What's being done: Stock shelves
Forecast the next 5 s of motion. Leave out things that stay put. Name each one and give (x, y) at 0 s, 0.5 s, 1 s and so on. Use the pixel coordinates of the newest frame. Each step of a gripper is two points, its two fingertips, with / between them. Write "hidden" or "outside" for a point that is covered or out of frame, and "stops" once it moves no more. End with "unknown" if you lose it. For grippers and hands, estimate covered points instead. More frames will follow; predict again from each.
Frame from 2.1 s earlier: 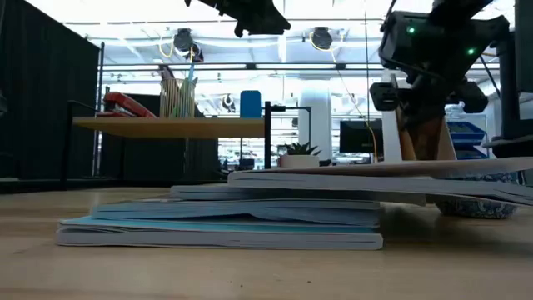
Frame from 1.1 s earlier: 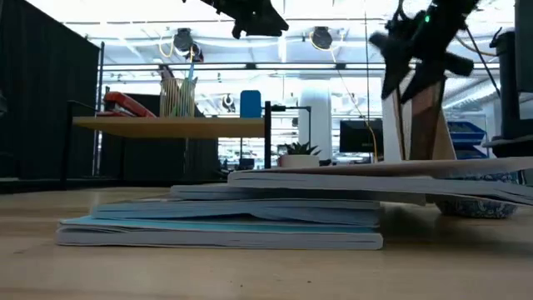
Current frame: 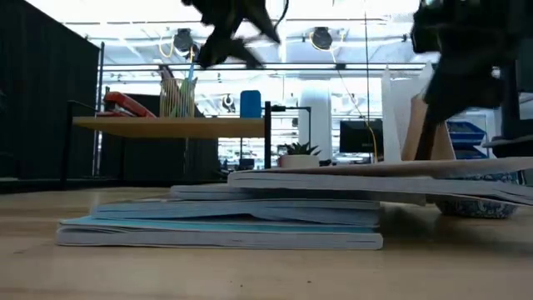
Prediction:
magazine with waterfall cover: (387, 179) (387, 179) (385, 180) (384, 182) (383, 184) (383, 187) (390, 114) (392, 62) (390, 39) (388, 15) (396, 35)
blue and white ceramic bowl: (476, 193) (476, 193) (476, 193) (480, 192) (485, 192) (490, 192) stops
left gripper: (279, 43)/(262, 67) (291, 118)/(259, 149) (295, 151)/(255, 181) (307, 156)/(275, 179) (320, 156)/(300, 172) (334, 156)/(326, 166) (355, 79)/(350, 85) outside outside outside (391, 17)/(387, 22)
right gripper: (424, 101)/(427, 122) (437, 138)/(441, 157) (419, 169)/(425, 186) (409, 177)/(417, 192) (402, 179)/(413, 193) (396, 182)/(409, 193) (425, 73)/(433, 95) outside outside outside outside

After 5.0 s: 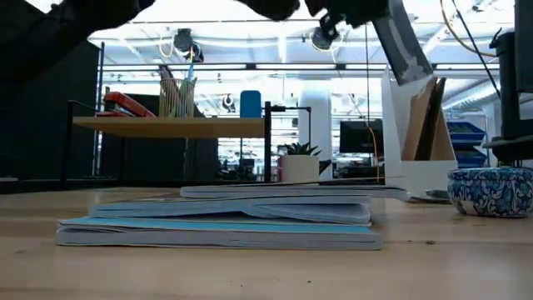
magazine with waterfall cover: (396, 35) (397, 47) (392, 43) (397, 65) (395, 81) (392, 94) (389, 107) (387, 118) (386, 127) (386, 133) (386, 133)
white magazine holder: (418, 137) (418, 137) (418, 137) (418, 137) (415, 137) (410, 137) (406, 137) (403, 136) stops
brown magazine: (416, 134) (416, 134) (418, 134) (419, 134) (417, 134) (413, 134) (410, 133) (406, 133) stops
left gripper: (391, 17)/(387, 22) (388, 22)/(385, 29) (383, 20)/(381, 26) (389, 43)/(385, 47) (390, 58)/(386, 62) (390, 70)/(385, 74) (390, 82)/(385, 85) (393, 92)/(380, 97) (397, 102)/(373, 108) (389, 58)/(365, 65) (354, 10)/(330, 23)

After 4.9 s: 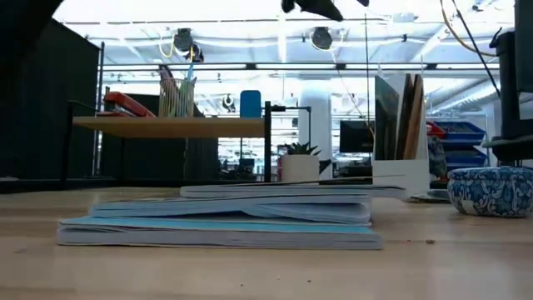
magazine with pink and dark cover: (291, 191) (291, 191) (291, 191) (291, 191) (295, 191) (312, 191) (311, 185) (320, 156) (386, 40) (356, 19) (375, 0)
Arcadia magazine: (233, 207) (233, 207) (233, 207) (233, 207) (241, 207) (277, 209) (302, 211) (308, 210) stops
left gripper: (367, 6)/(341, 20) (299, 26)/(282, 32) (229, 56)/(222, 60) (231, 110)/(213, 132) (242, 156)/(209, 178) (267, 161)/(237, 190) (279, 161)/(254, 190) (287, 149)/(282, 156) (339, 34)/(334, 39) (339, 2)/(335, 6) outside
right gripper: outside (387, 0)/(387, 14) (376, 57)/(385, 83) (372, 120)/(389, 142) (367, 156)/(387, 173) (359, 183)/(378, 191) (355, 187)/(376, 194) (373, 149)/(391, 154) (437, 0)/(446, 21) outside outside

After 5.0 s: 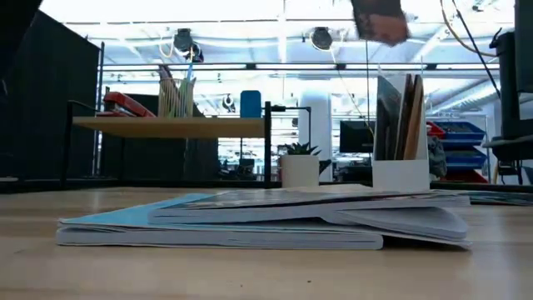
magazine with waterfall cover: (386, 133) (386, 133) (383, 133) (379, 134) (375, 134) stops
magazine with pink and dark cover: (375, 0) (389, 14) (388, 28) (384, 43) (381, 53) (378, 45) (371, 41) (372, 57) (376, 77) (381, 97) (384, 101)
brown magazine: (402, 133) (402, 133) (400, 133) (398, 133) (396, 133) stops
left gripper: outside (386, 8)/(381, 13) (381, 17)/(377, 21) (376, 29)/(372, 32) (372, 36)/(367, 39) (370, 26)/(366, 30) (367, 23)/(362, 26) (370, 36)/(365, 40) (375, 53)/(370, 57) (380, 70)/(375, 74) (384, 72)/(379, 76)

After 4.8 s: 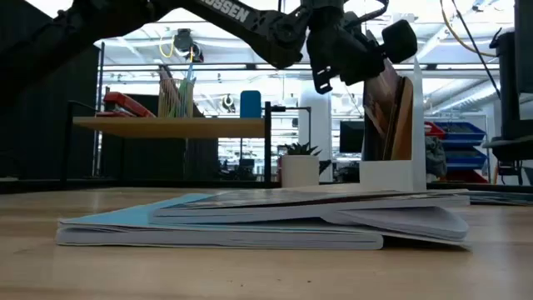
magazine with pink and dark cover: (383, 101) (386, 101) (386, 110) (386, 118) (385, 126) (384, 133) stops
left gripper: (383, 73)/(378, 77) (386, 72)/(381, 76) (395, 72)/(380, 80) (397, 56)/(381, 64) (400, 39)/(382, 47) (402, 23)/(383, 31) (359, 37)/(337, 51) (316, 52)/(291, 71) (268, 75)/(243, 97) (221, 98)/(194, 123) (238, 133)/(201, 162)
right gripper: outside outside outside outside outside outside outside (427, 3)/(423, 44) (428, 56)/(433, 96) (428, 109)/(443, 148) (423, 140)/(445, 174)

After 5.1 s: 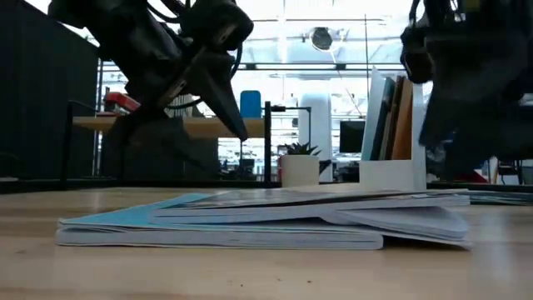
magazine with waterfall cover: (374, 134) (374, 134) (374, 134) (374, 134) (374, 134) (374, 134) (374, 134) (374, 134) (374, 134) (389, 134) (394, 133)
magazine with pink and dark cover: (384, 133) (384, 133) (384, 133) (384, 133) (384, 133) (384, 133) (384, 133) (384, 133) (384, 133) (397, 133) (400, 133)
Arcadia magazine: (308, 208) (315, 208) (361, 203) (367, 189) (349, 152) (358, 61) (360, 15) (350, 11) (357, 31) (372, 50) (372, 47)
light blue book: (223, 225) (229, 226) (310, 232) (333, 236) (326, 235) stops
brown magazine: (392, 133) (392, 133) (392, 133) (392, 133) (392, 133) (392, 133) (392, 133) (392, 133) (392, 133) (404, 133) (408, 133)
left gripper: (245, 140)/(205, 171) (252, 178)/(211, 198) (305, 166)/(261, 202) (317, 160)/(293, 199) (329, 127)/(323, 135) (346, 33)/(340, 37) (349, 0)/(344, 1) (345, 0)/(341, 4) (355, 21)/(351, 26) (368, 41)/(364, 46) (367, 40)/(363, 45)
right gripper: (421, 145)/(445, 178) (418, 186)/(456, 211) (410, 191)/(451, 214) (408, 189)/(450, 214) (432, 102)/(444, 124) (438, 17)/(456, 28) outside outside outside outside outside

